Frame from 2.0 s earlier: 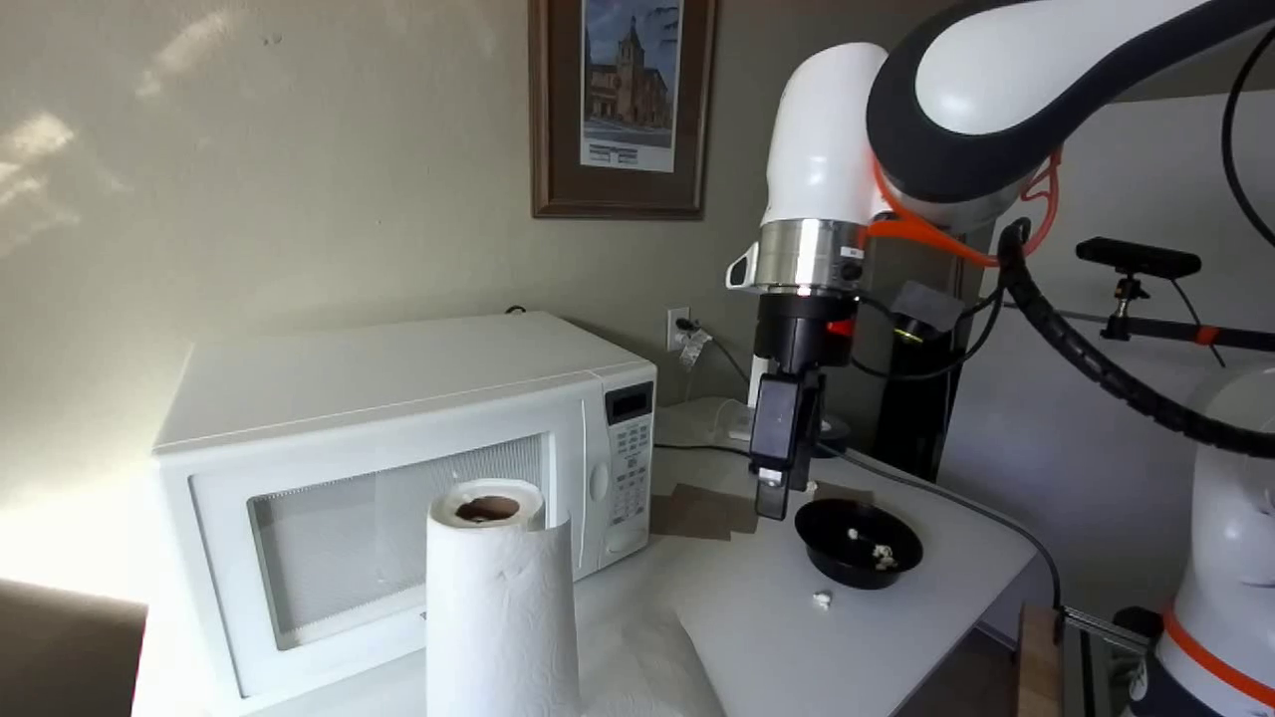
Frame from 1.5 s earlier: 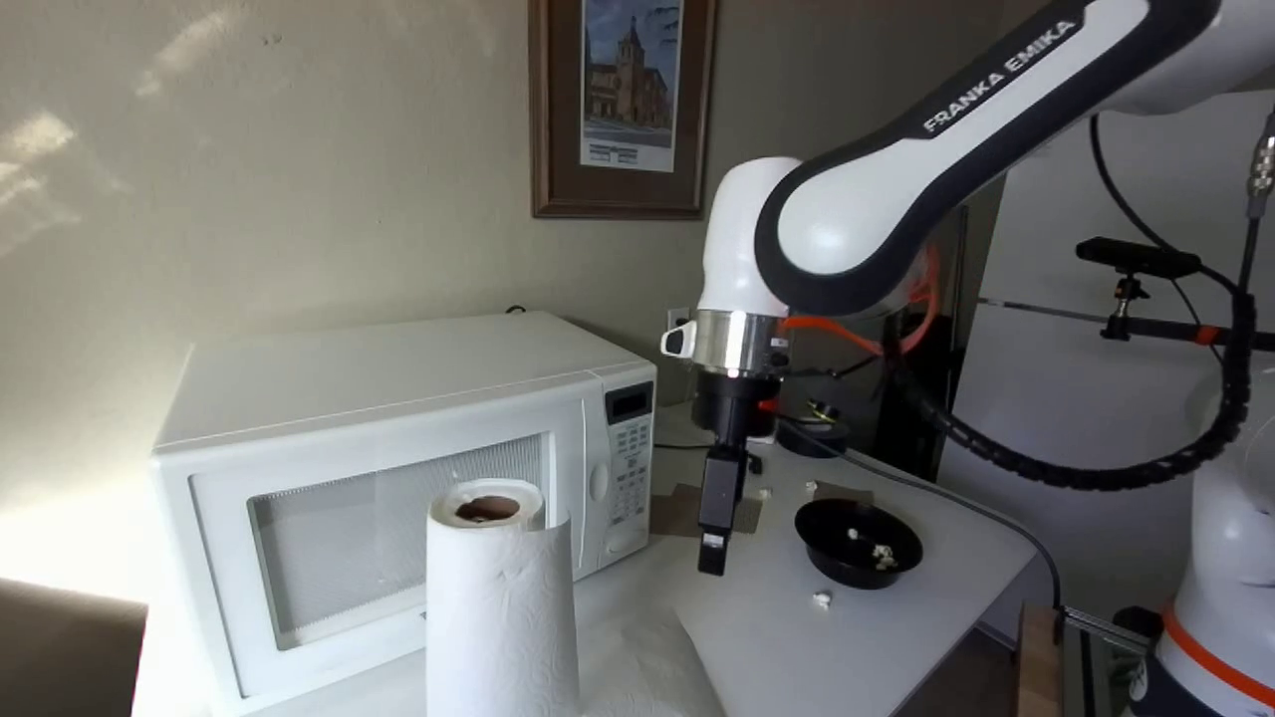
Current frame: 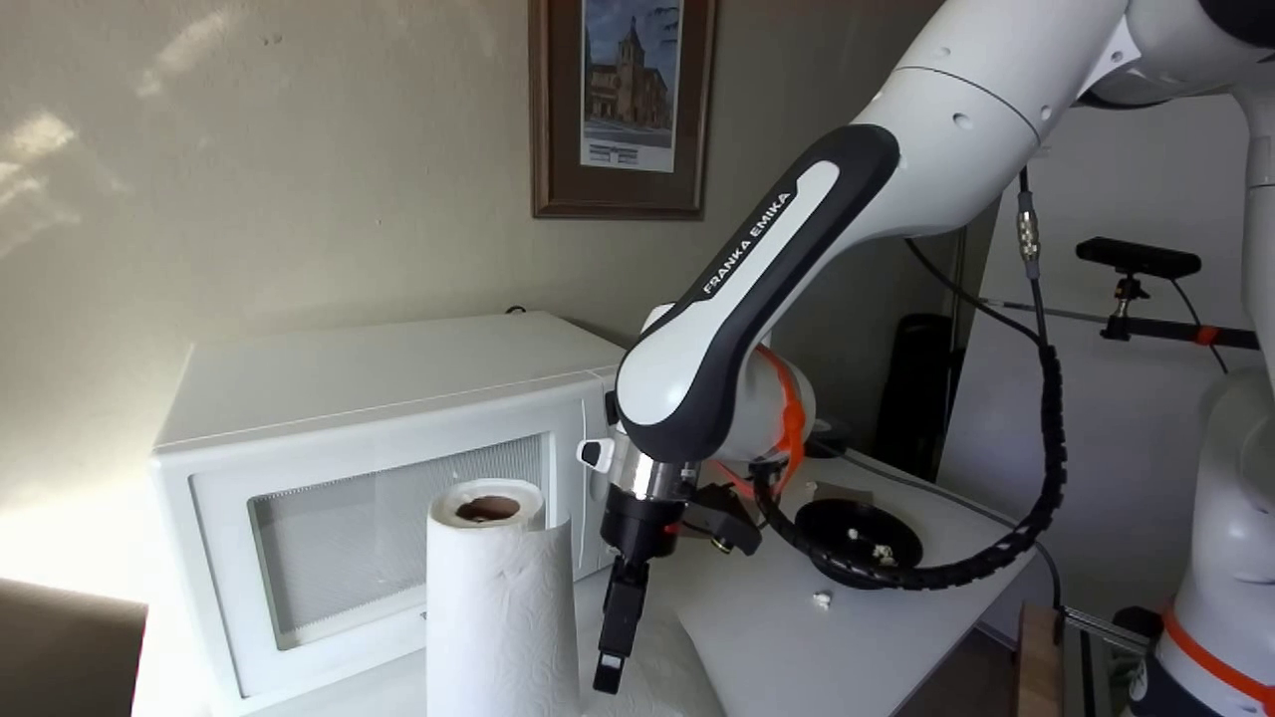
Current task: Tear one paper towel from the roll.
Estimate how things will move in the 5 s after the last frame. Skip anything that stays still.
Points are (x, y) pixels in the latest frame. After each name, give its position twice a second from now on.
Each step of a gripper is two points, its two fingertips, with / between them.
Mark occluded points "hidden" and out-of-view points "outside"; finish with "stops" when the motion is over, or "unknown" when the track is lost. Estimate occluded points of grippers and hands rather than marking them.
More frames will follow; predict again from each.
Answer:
white paper towel sheet: (649, 677) (649, 677) (650, 679) (651, 694) (651, 701) (646, 703) (636, 700) (625, 696) (619, 691) (616, 684) (631, 679)
gripper: (616, 639)/(608, 688) (609, 666)/outside (604, 688)/outside (591, 710)/outside outside (588, 696)/(588, 697) (569, 661)/(569, 661) (579, 648)/(578, 648) (570, 636)/(570, 636) (582, 630)/(582, 629) (607, 638)/(606, 638)

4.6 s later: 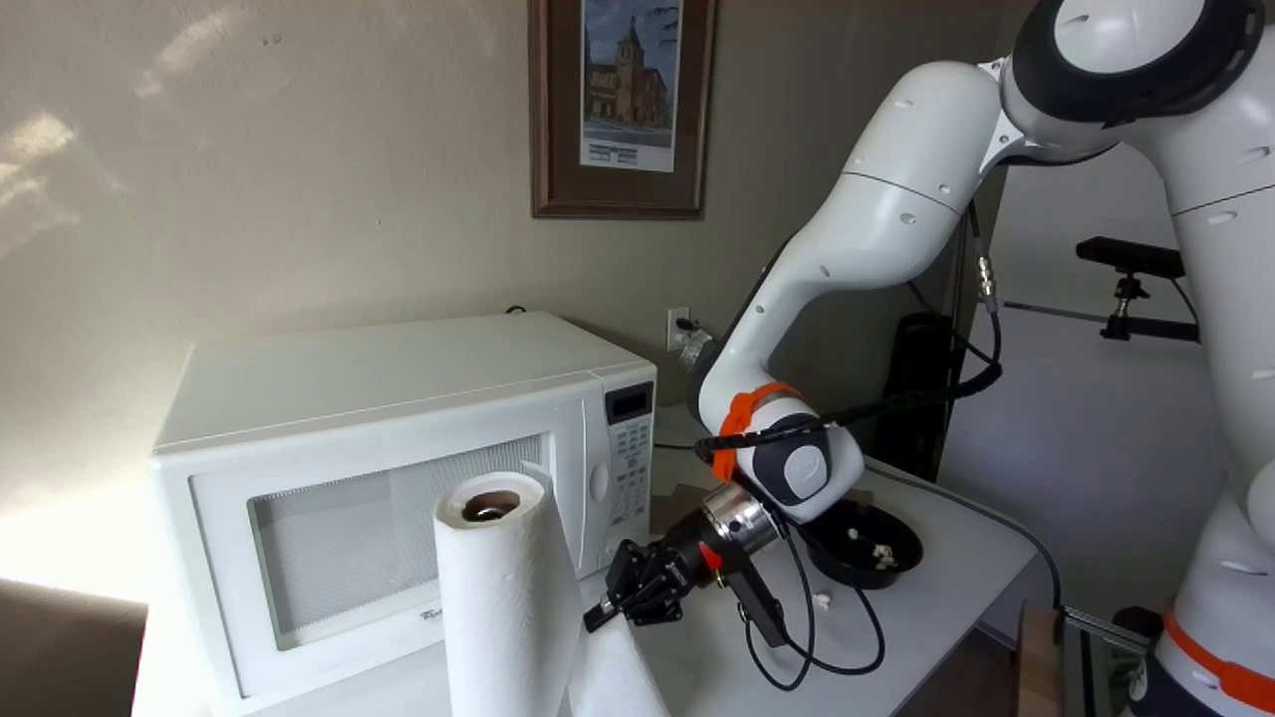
white paper towel roll: (504, 611) (511, 611) (516, 609) (538, 605) (549, 604) (541, 605) stops
white paper towel sheet: (616, 683) (634, 678) (651, 671) (674, 664) (701, 672) (715, 662) (726, 649) (735, 625) (737, 596) (732, 566) (703, 580)
gripper: (590, 631)/(590, 630) (609, 640)/(609, 639) (641, 629)/(640, 629) (660, 611)/(659, 611) (689, 636)/(689, 635) (717, 638)/(716, 637) (708, 602)/(707, 602) (705, 577)/(704, 577) (705, 549)/(705, 549) (702, 520)/(702, 520) (711, 495)/(700, 500)

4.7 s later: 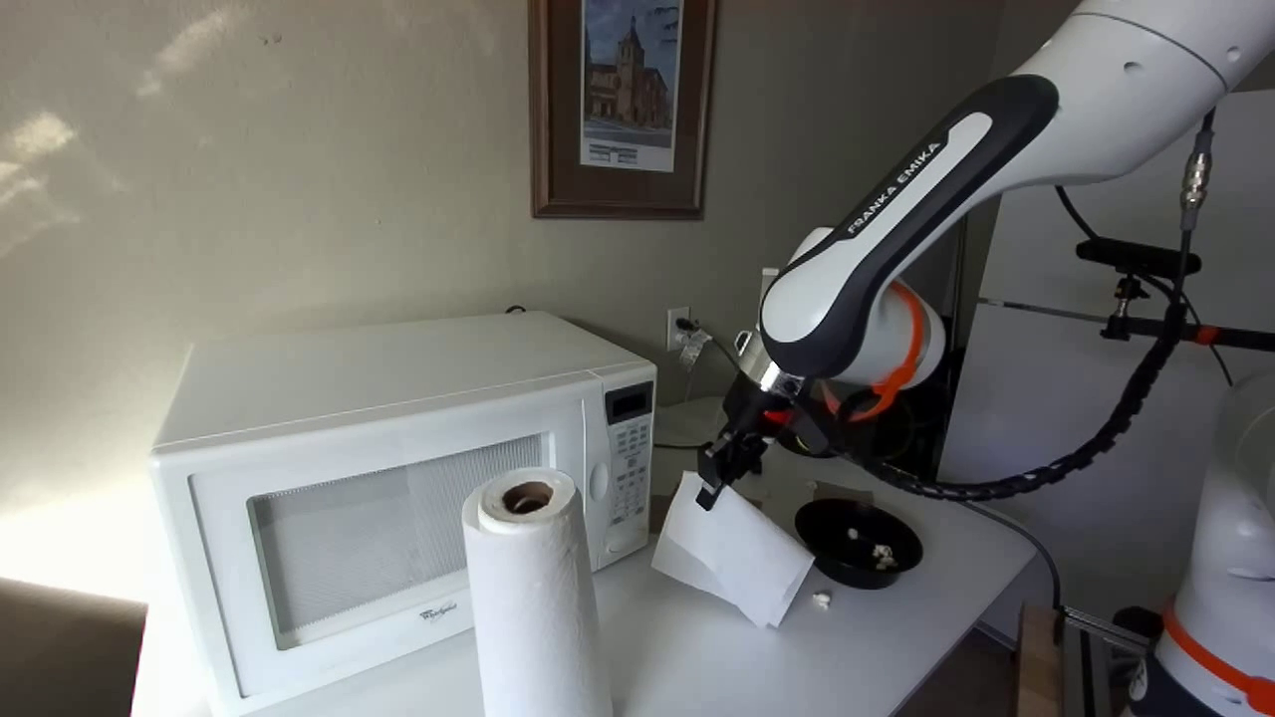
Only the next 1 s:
white paper towel sheet: (731, 554) (682, 600) (699, 605)
gripper: (705, 508)/(704, 508) (718, 485)/(696, 493) (730, 473)/(693, 485)

